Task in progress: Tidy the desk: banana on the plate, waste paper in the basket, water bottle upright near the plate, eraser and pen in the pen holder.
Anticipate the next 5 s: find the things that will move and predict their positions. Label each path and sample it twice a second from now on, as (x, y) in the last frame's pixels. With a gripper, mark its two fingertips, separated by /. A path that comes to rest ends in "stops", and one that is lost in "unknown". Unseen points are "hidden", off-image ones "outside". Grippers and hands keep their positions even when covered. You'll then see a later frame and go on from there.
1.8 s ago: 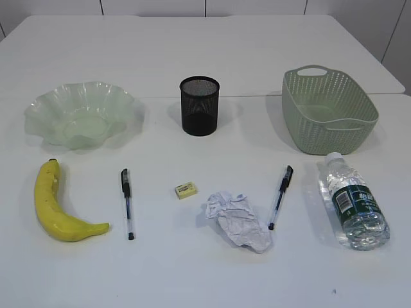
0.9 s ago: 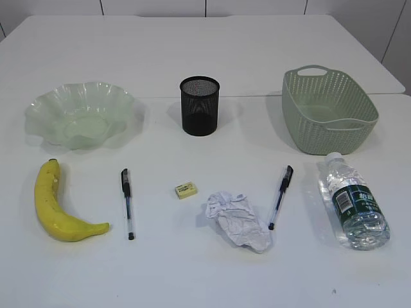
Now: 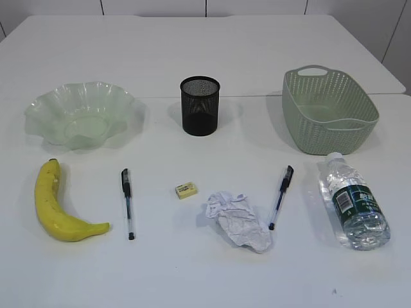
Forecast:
robot's left gripper: outside outside outside outside outside outside (1, 179)/(35, 166) (28, 198)/(57, 185) (34, 208)/(62, 195) (38, 214)/(64, 202) (41, 215)/(58, 207)
robot's right gripper: outside outside outside outside outside outside outside (404, 120)/outside stops

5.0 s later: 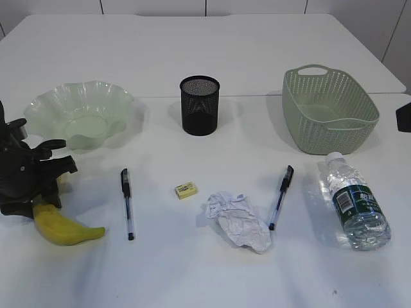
yellow banana: (58, 217) (55, 163) (53, 100) (63, 71) (78, 89) (81, 103) (81, 107) (83, 109) stops
robot's left gripper: (42, 214)/(59, 206) (31, 186)/(49, 178) (29, 92)/(46, 84) (49, 67)/(62, 60) (63, 94)/(75, 87) (64, 107)/(76, 99) (66, 109)/(79, 101) (64, 107)/(78, 98) (52, 90)/(71, 79) (35, 41)/(57, 33) (31, 17)/(53, 12)
robot's right gripper: (402, 123)/outside (402, 122)/outside (401, 122)/outside (401, 122)/outside (402, 122)/outside (402, 122)/outside (402, 120)/outside (402, 120)/outside (401, 120)/outside (401, 125)/outside (401, 140)/outside

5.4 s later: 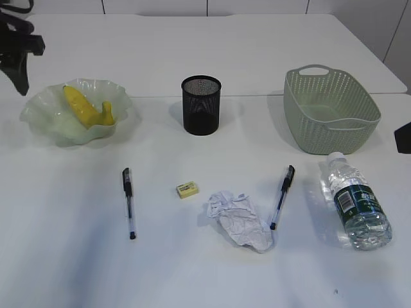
crumpled white paper: (238, 221) (238, 221) (238, 221) (238, 221) (238, 221) (238, 221) (239, 221) (240, 224) (238, 221) (232, 191) (249, 137)
robot's left gripper: outside/(22, 88) outside outside outside outside outside stops
robot's right gripper: (401, 145)/outside (398, 146)/outside (394, 153)/outside (349, 119)/(378, 109) (263, 188)/(284, 171) (244, 216)/(265, 196) (228, 220)/(252, 199) (225, 223)/(247, 203) (231, 219)/(236, 215) (221, 184)/(225, 181) (232, 126)/(236, 123)

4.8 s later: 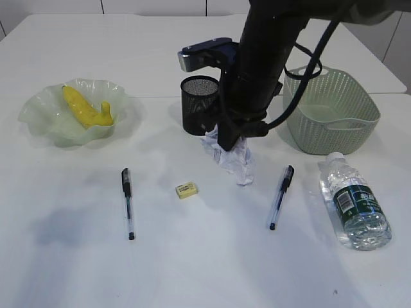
crumpled white paper: (230, 153) (279, 113) (327, 73) (334, 77) (328, 96) (322, 112) stops
robot's right gripper: (225, 144)/(229, 141) (268, 102)/(272, 100) (336, 60)/(341, 59) (324, 80)/(329, 80) (313, 96)/(331, 95) (322, 83)/(342, 82) (349, 36)/(373, 35) (378, 93)/(404, 90) (359, 138)/(386, 134) (337, 163)/(370, 158) (328, 173)/(359, 168)

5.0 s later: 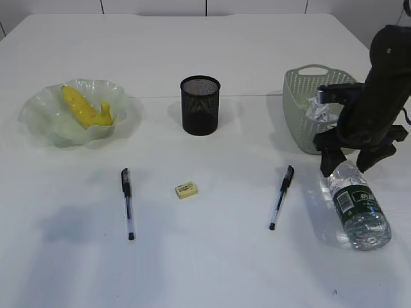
water bottle with green label: (355, 203) (355, 203) (355, 203) (355, 203) (357, 205) (361, 199) (373, 166) (385, 113) (370, 77) (325, 64) (277, 64)
robot's right gripper: (328, 173)/(359, 168) (324, 180)/(354, 175) (326, 182)/(356, 177) (327, 184)/(358, 179) (333, 185)/(355, 181) (334, 187)/(356, 184) (347, 142)/(371, 139) (359, 78)/(385, 77) (335, 50)/(355, 50) (283, 25)/(293, 23) outside

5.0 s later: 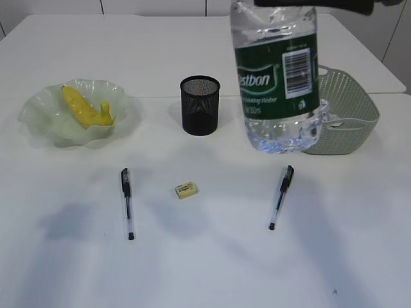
water bottle with green label: (277, 64) (214, 66) (201, 63) (201, 63) (200, 64) (201, 62) (193, 67) (183, 72) (165, 81) (156, 83) (140, 78)
robot's left gripper: outside outside outside outside (20, 82)/(52, 87) (72, 21)/(99, 20) (140, 47)/(159, 66) (176, 75)/(198, 94) (178, 64)/(197, 82) (181, 66)/(195, 79) (167, 71)/(181, 83)
robot's right gripper: outside outside outside outside outside outside outside outside (122, 8)/outside (117, 8)/outside (120, 15)/outside

